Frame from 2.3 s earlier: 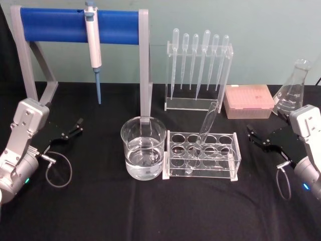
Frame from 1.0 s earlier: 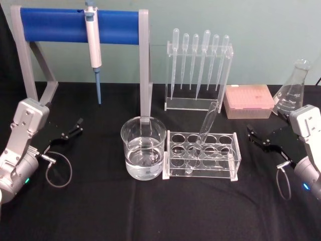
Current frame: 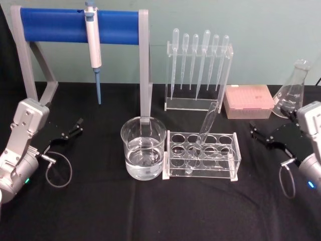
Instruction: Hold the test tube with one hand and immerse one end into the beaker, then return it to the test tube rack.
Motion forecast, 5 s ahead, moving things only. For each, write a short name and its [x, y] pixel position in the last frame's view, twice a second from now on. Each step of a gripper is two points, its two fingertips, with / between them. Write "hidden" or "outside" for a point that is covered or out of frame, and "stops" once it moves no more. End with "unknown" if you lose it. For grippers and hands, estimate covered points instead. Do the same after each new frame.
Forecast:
clear glass test tube: [202, 138] [202, 138] [202, 138] [202, 138] [202, 138] [202, 138] [202, 138] [202, 136] [205, 125] [208, 113] [210, 105]
robot's right gripper: [252, 126]/[281, 110] [250, 134]/[278, 119] [223, 147]/[248, 132] [203, 134]/[228, 121] [194, 129]/[218, 117] [195, 129]/[217, 118] [200, 126]/[211, 120] [204, 125]/[210, 122] [203, 122]/[209, 118] [208, 102]/[214, 97] [212, 89]/[218, 84]

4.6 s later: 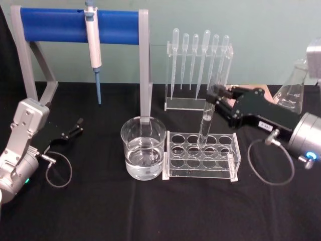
clear glass test tube: [209, 111] [211, 104] stops
robot's right gripper: [210, 98]/[215, 93] [212, 89]/[217, 84] stops

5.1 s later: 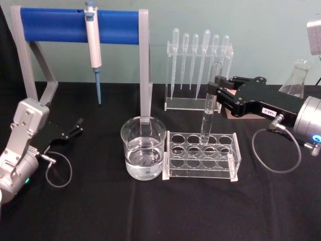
clear glass test tube: [210, 104] [210, 104] [210, 104] [210, 104] [203, 84] [164, 80] [152, 100] [146, 117] [145, 128] [146, 135] [146, 137]
robot's right gripper: [211, 89]/[216, 84] [211, 89]/[216, 84] [211, 89]/[216, 84] [211, 89]/[216, 84] [203, 69]/[208, 64] [161, 62]/[167, 56] [147, 85]/[152, 79] [142, 107]/[147, 101] [143, 119]/[148, 113] [144, 126]/[149, 121] [144, 128]/[149, 123]

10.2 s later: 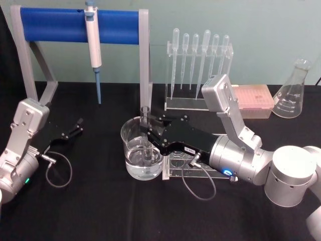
clear glass test tube: [146, 137] [146, 137] [146, 137] [146, 137] [146, 137] [146, 137] [146, 133] [153, 119] [173, 93] [190, 95] [204, 115]
robot's right gripper: [144, 128]/[149, 123] [144, 128]/[149, 122] [144, 128]/[149, 122] [144, 128]/[149, 123] [144, 128]/[149, 123] [144, 128]/[149, 122] [144, 128]/[149, 123] [143, 104]/[148, 98] [161, 70]/[168, 64] [205, 87]/[211, 81] [205, 104]/[211, 98]

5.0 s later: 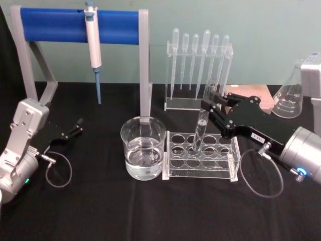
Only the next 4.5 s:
clear glass test tube: [204, 115] [202, 120] [200, 126] [197, 133] [197, 137] [197, 141] [197, 139] stops
robot's right gripper: [205, 104]/[211, 98] [203, 109]/[209, 103] [200, 114]/[206, 109] [196, 122]/[202, 117] [197, 128]/[203, 123] [198, 128]/[203, 123] [192, 131]/[206, 119] [207, 98]/[237, 82] [261, 94]/[296, 90] [261, 113]/[295, 110]

